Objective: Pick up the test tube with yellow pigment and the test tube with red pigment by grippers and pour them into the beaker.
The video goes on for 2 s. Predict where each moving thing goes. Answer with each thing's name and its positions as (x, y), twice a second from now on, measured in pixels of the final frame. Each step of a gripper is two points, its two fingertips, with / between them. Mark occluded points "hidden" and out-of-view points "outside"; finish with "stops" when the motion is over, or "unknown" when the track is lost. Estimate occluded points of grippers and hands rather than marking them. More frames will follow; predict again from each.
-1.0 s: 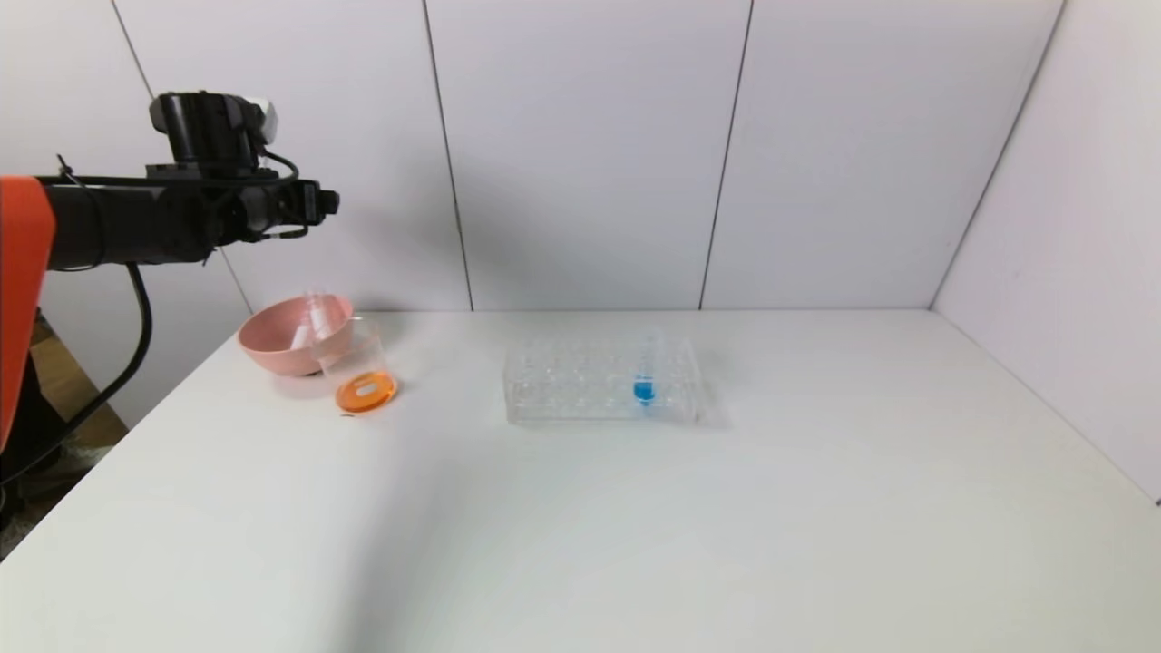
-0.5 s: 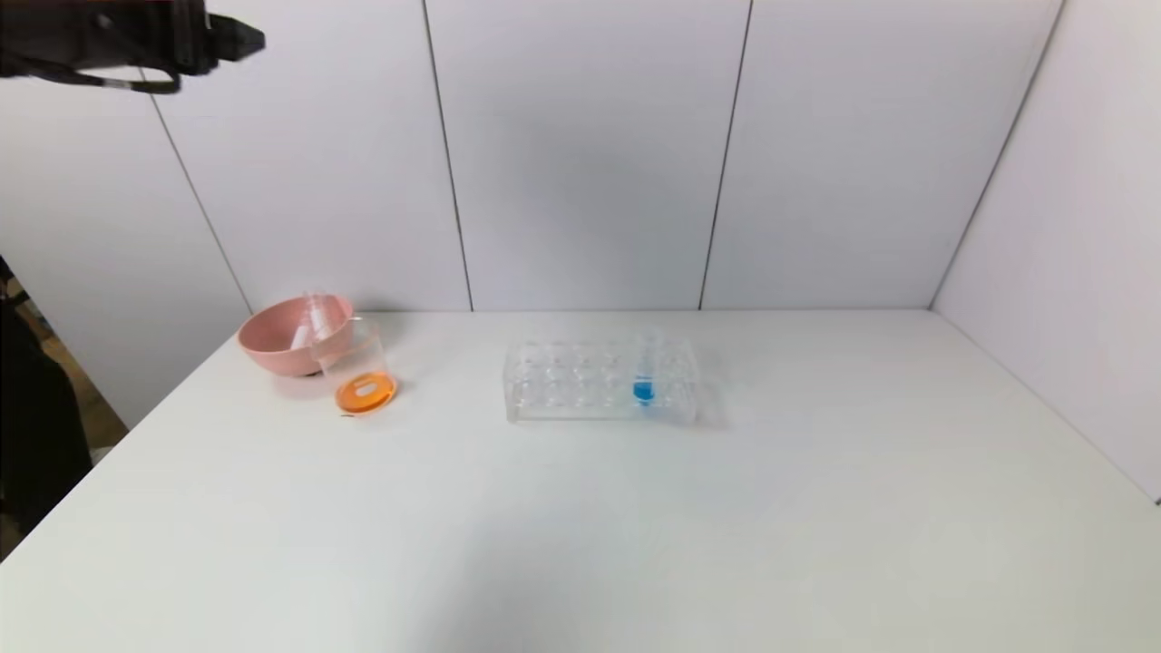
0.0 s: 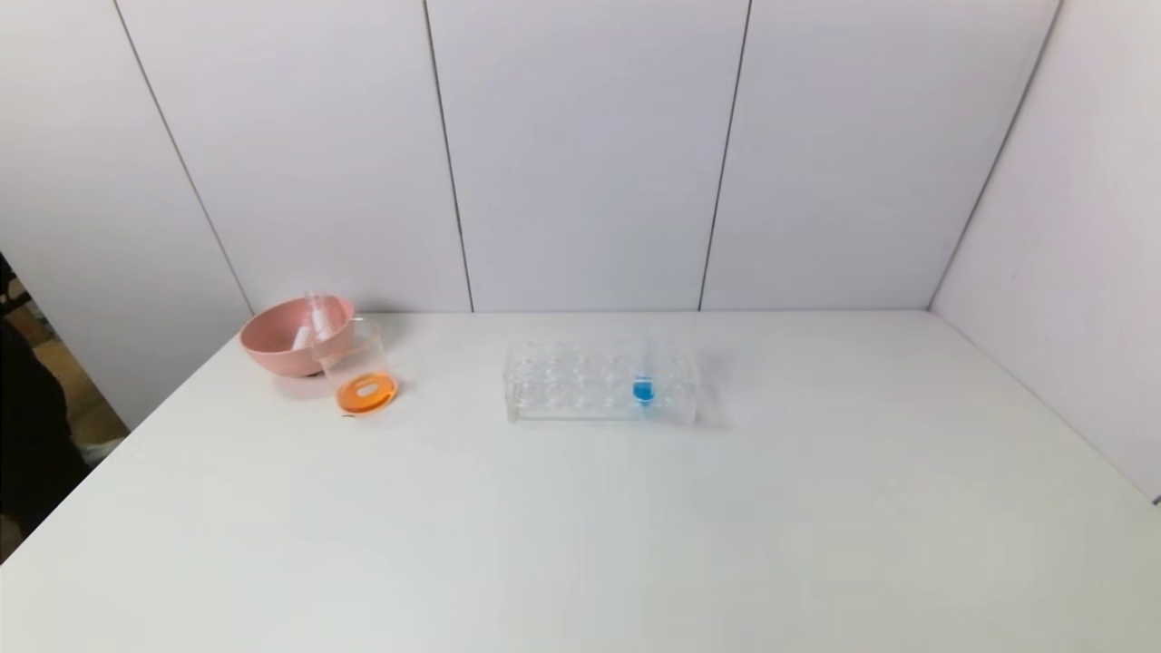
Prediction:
robot's left gripper: outside outside/(11, 624) outside stops

